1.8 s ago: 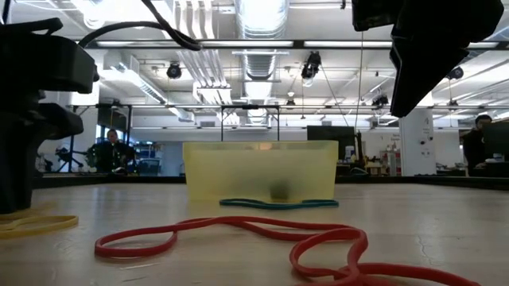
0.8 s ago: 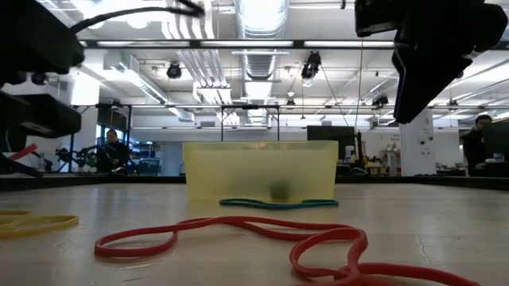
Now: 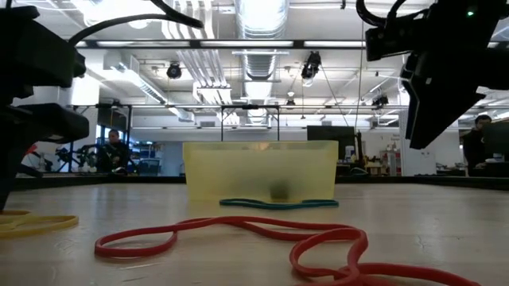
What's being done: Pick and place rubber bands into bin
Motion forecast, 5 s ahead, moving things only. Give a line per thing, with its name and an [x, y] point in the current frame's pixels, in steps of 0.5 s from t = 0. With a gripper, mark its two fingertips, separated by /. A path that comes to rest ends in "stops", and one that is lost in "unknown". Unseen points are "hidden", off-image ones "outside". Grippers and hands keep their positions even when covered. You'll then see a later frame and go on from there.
yellow rubber band: [11, 214] [7, 214] [27, 212] [44, 210] [44, 210] [44, 210] [46, 210] [75, 194] [166, 117] [243, 110] hidden
robot's left gripper: outside outside [92, 177]/[92, 177] [161, 106]/[161, 106] [69, 180]/[62, 179] [50, 211]/[41, 212] [47, 236]/[46, 236] [142, 178]/[142, 178] [195, 52]/[195, 52] [256, 55]/[256, 55] [262, 104]/[263, 103]
robot's right gripper: [413, 149]/[409, 141] [414, 150]/[410, 142] [420, 150]/[414, 143] [420, 152]/[416, 145] [423, 157]/[420, 149] [424, 157]/[420, 150] [424, 158]/[420, 150] [424, 158]/[419, 150] [419, 156]/[416, 148] [425, 159]/[422, 152] [459, 160]/[454, 154]

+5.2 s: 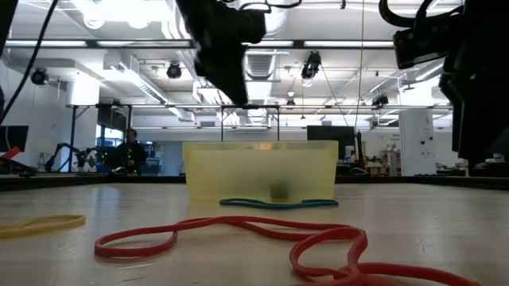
robot's left gripper: [240, 103]/[243, 101] [144, 102]/[139, 96] [50, 130]/[55, 122] [14, 169]/[15, 163] [44, 217]/[55, 216] [45, 233]/[58, 234] [36, 237]/[43, 237] outside outside [212, 99]/[212, 99] [267, 73]/[267, 73]
robot's right gripper: [464, 160]/[458, 154] [428, 146]/[423, 150] [335, 73]/[354, 102] [331, 28]/[357, 68] [351, 31]/[371, 71] [377, 66]/[391, 94] [379, 69]/[391, 96] [376, 70]/[389, 97] [378, 73]/[392, 99] [424, 97]/[431, 113] [507, 129]/[500, 127]

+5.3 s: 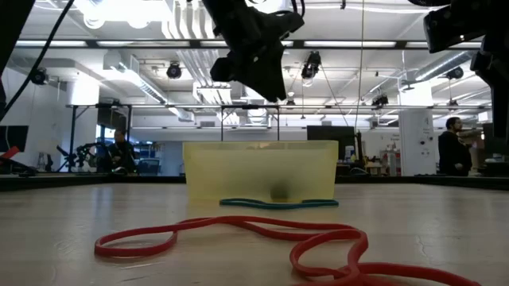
robot's left gripper: [274, 100]/[280, 97] [247, 97]/[254, 86] [199, 113]/[210, 99] [177, 101]/[187, 80] [218, 82]/[235, 50] [197, 106]/[215, 85] [203, 105]/[223, 85] [206, 105]/[225, 86] [230, 97]/[252, 74] [236, 97]/[258, 75] [232, 77]/[251, 53]
robot's right gripper: outside/[504, 140] outside/[475, 148] outside outside outside outside outside outside outside outside [381, 103]/[381, 103]

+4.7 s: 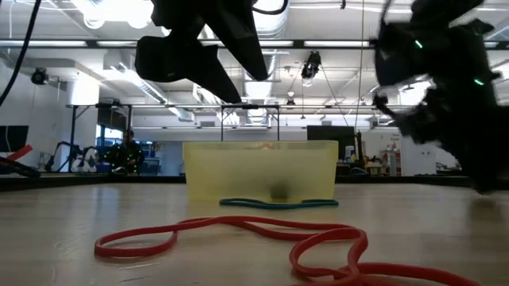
yellow rubber band: hidden hidden [280, 156] [281, 182] [282, 193] stops
robot's left gripper: [237, 98]/[259, 76] [199, 58]/[215, 40] [140, 45]/[151, 33] [136, 42]/[139, 33] [124, 55]/[121, 50] [124, 65]/[119, 60] [138, 60]/[134, 49] [148, 68]/[151, 51] [142, 83]/[150, 66] [144, 81]/[153, 64] [145, 81]/[154, 63]
robot's right gripper: [495, 198]/[494, 198] [314, 76]/[314, 76] [278, 142]/[278, 142] [267, 110]/[271, 113] [280, 91]/[285, 99] [314, 94]/[311, 103] [457, 88]/[420, 96] outside outside/[507, 164] outside outside

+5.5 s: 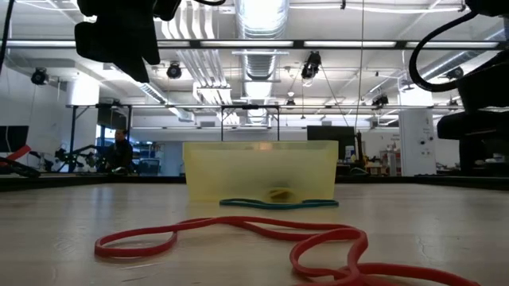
yellow rubber band: hidden hidden hidden hidden hidden hidden hidden hidden [428, 187] [279, 110] [280, 151]
robot's left gripper: [145, 81]/[154, 63] [146, 81]/[155, 63] [147, 77]/[154, 59] [151, 61]/[155, 42] [157, 59]/[161, 39] [166, 46]/[170, 21] [166, 43]/[171, 16] [166, 43]/[170, 16] [162, 42]/[166, 15] [158, 40]/[162, 11] [149, 24]/outside
robot's right gripper: outside [453, 107]/[453, 107] [294, 87]/[294, 87] [300, 138]/[302, 139] [371, 69]/[355, 85] outside outside outside [409, 119]/[409, 119] [284, 77]/[284, 77] [280, 131]/[280, 131]

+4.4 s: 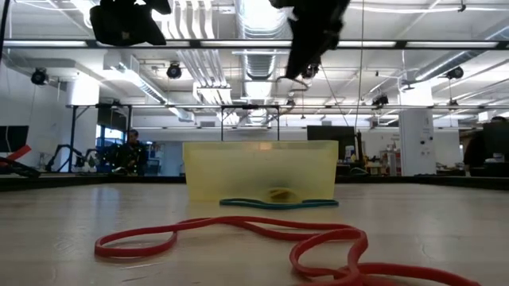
yellow rubber band: [278, 99] [280, 151] hidden hidden hidden hidden hidden hidden hidden hidden hidden
blue rubber band: [278, 204] [278, 204] [278, 204] [278, 204] [279, 204] [279, 204] [278, 201] [271, 183] [263, 165] [245, 127] [252, 126]
robot's left gripper: [161, 42]/[165, 14] [147, 25]/outside [149, 25]/outside [153, 37]/[155, 3] [153, 38]/[155, 5] [151, 39]/[153, 5] [152, 39]/[153, 5] [152, 38]/[153, 5] [152, 38]/[154, 4] [154, 33]/outside [154, 33]/outside
robot's right gripper: [294, 75]/[294, 75] [280, 126]/[280, 126] [281, 114]/[281, 115] [325, 144]/[301, 146] [292, 193]/[287, 192] [283, 204]/[284, 201] [284, 209]/[285, 207] [291, 213]/[291, 213] [271, 161]/[271, 161] [237, 58]/[237, 58] [257, 86]/[257, 86]

